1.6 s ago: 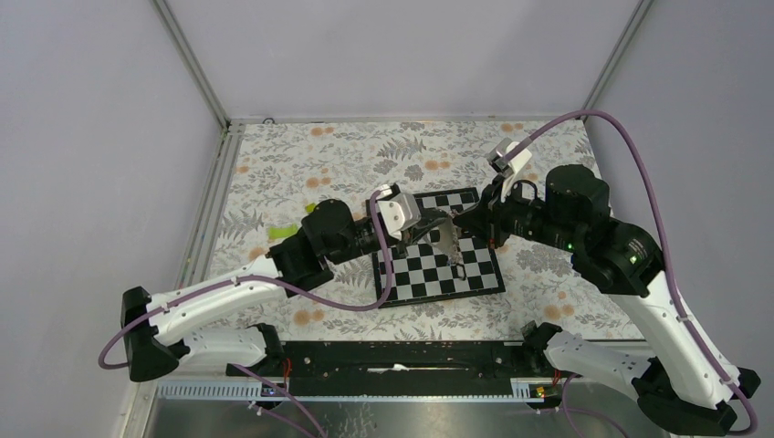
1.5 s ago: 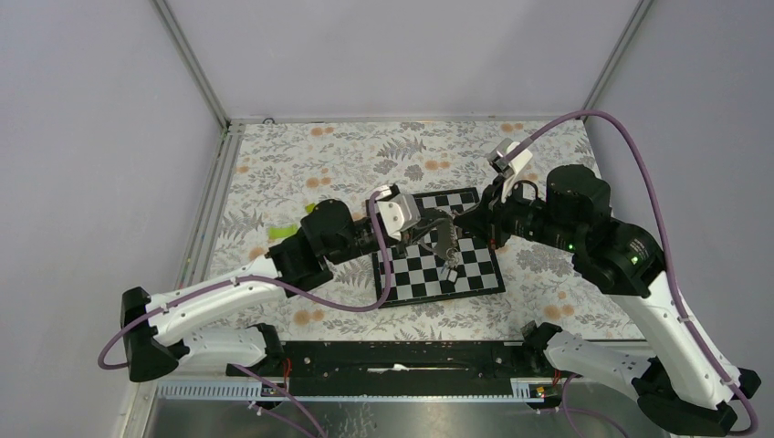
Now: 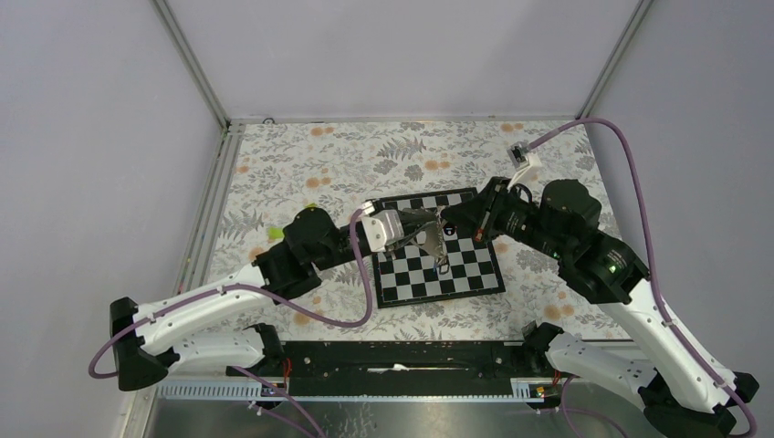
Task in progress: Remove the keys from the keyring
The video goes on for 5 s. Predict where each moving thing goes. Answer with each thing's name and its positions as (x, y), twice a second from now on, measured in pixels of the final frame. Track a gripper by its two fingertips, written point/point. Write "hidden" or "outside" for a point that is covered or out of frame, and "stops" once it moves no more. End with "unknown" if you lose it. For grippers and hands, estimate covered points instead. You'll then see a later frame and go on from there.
robot's left gripper: (438, 220)/(438, 220) (433, 219)/(433, 219) (430, 219)/(430, 220) (424, 220)/(424, 220) (422, 221)/(422, 221) (421, 223)/(421, 223) (410, 221)/(412, 226) (423, 220)/(428, 234) (431, 218)/(436, 233) stops
robot's right gripper: (444, 211)/(444, 211) (441, 215)/(442, 215) (432, 222)/(432, 222) (435, 222)/(435, 222) (433, 217)/(433, 217) (429, 217)/(429, 217) (445, 197)/(445, 197) (440, 207)/(440, 206) (438, 225)/(438, 225) stops

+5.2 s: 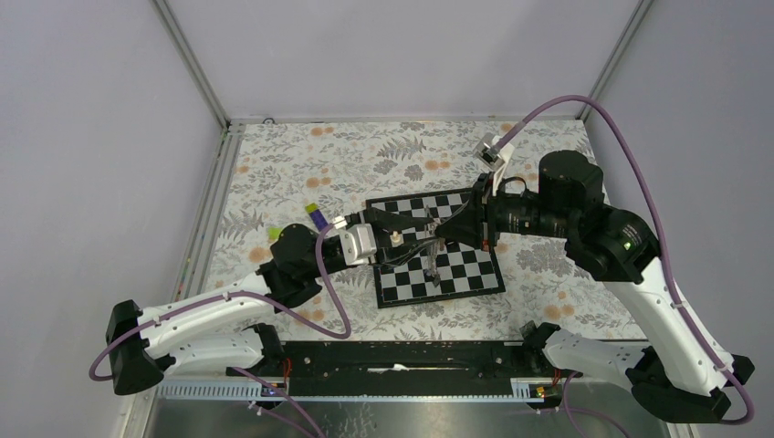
metal keyring plate with keys: (434, 250) (432, 249) (430, 248) (428, 247) (426, 246) (425, 242) stops
robot's left gripper: (435, 220)/(440, 237) (439, 226)/(439, 227) (438, 225)/(438, 225) (431, 224)/(431, 224) (428, 221)/(428, 222) (425, 217)/(425, 218) stops
robot's right gripper: (438, 230)/(438, 229) (439, 233)/(439, 233) (444, 228)/(444, 228) (438, 223)/(438, 223) (433, 221)/(433, 221) (431, 216)/(431, 216) (430, 214)/(429, 214) (429, 214)/(429, 214) (430, 213)/(430, 213) (426, 213)/(426, 213) (421, 221)/(421, 221)

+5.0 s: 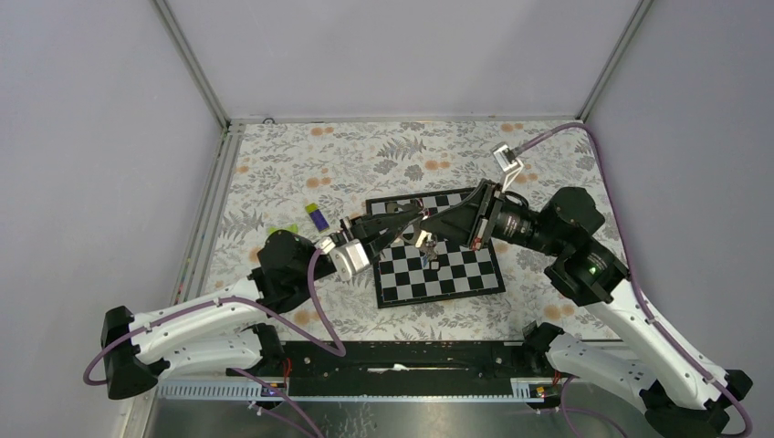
metal keyring plate with keys: (424, 240) (426, 238) (435, 246) (451, 254) (439, 270) (437, 283) (444, 281) (441, 279) (440, 287) (436, 297) (437, 302)
robot's left gripper: (423, 212)/(423, 213) (425, 212)/(425, 213) (426, 214)/(432, 228) (417, 216)/(424, 239) (421, 230)/(425, 258) (438, 248)/(437, 275) (439, 268)/(434, 292) (434, 272)/(428, 297) (430, 265)/(426, 292) (439, 254)/(436, 280) (442, 254)/(438, 279)
robot's right gripper: (422, 222)/(422, 222) (427, 221)/(427, 221) (448, 214)/(448, 214) (452, 231)/(452, 231) (454, 255)/(454, 255) (450, 261)/(450, 261) (451, 259)/(451, 259) (453, 259)/(453, 259) (453, 264)/(453, 263) (451, 277)/(451, 276) (451, 279)/(451, 279)

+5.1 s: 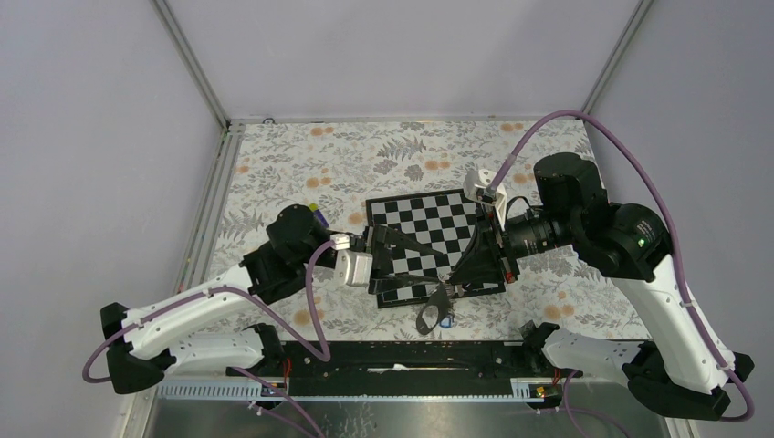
metal keyring plate with keys: (438, 306) (443, 299) (439, 295) (435, 292) (433, 289) (436, 280) (437, 279) (438, 279) (436, 279) (448, 282) (445, 292)
robot's left gripper: (444, 255)/(440, 280) (447, 267)/(443, 282) (446, 276)/(445, 278) (445, 272)/(445, 273) (441, 268)/(441, 269) (440, 268)/(440, 268) (440, 267)/(440, 267) (441, 266)/(440, 267) (440, 256)/(439, 262) (425, 242)/(426, 259) (443, 247)/(442, 268)

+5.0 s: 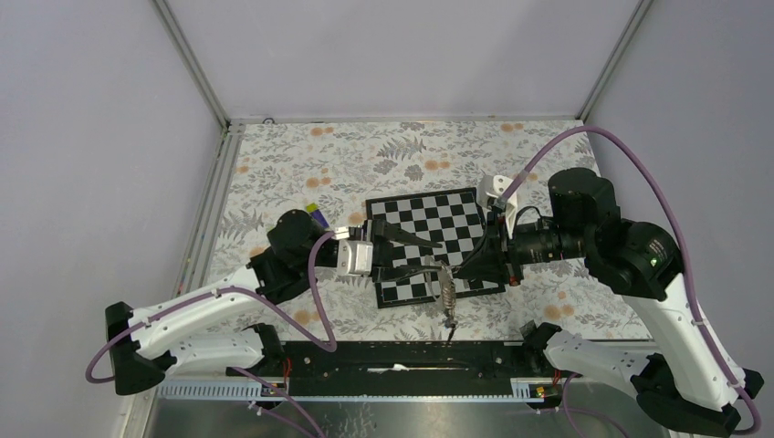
metal keyring plate with keys: (445, 293) (448, 288) (447, 290) (441, 294) (440, 301) (437, 294) (441, 297) (442, 290) (445, 285) (446, 281) (439, 278)
robot's left gripper: (444, 247)/(442, 268) (448, 255)/(446, 276) (450, 258)/(446, 278) (450, 256)/(446, 277) (450, 261)/(444, 285) (449, 269)/(443, 290) (449, 274)/(446, 286) (452, 264)/(449, 276) (453, 258)/(451, 269) (452, 253)/(451, 264) (450, 246)/(450, 257)

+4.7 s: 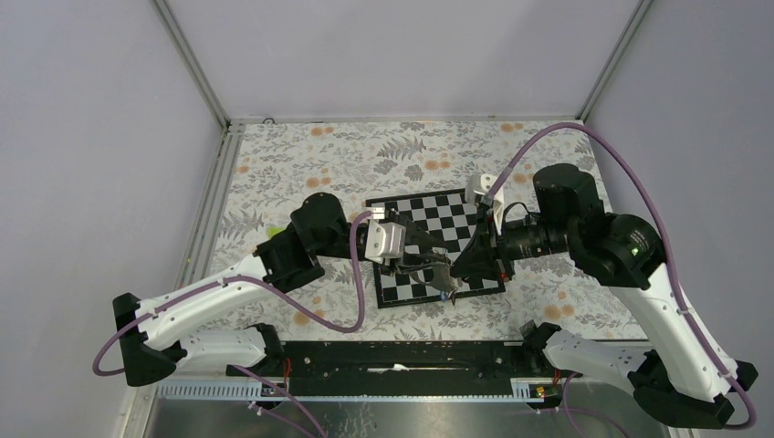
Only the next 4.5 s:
metal keyring plate with keys: (439, 277) (439, 278) (445, 279) (443, 289) (442, 296) (444, 298) stops
robot's left gripper: (452, 249)/(451, 260) (448, 239)/(447, 259) (442, 235)/(440, 263) (445, 235)/(444, 257) (451, 245)/(448, 270) (452, 251)/(446, 277) (453, 249)/(448, 273) (456, 253)/(451, 278) stops

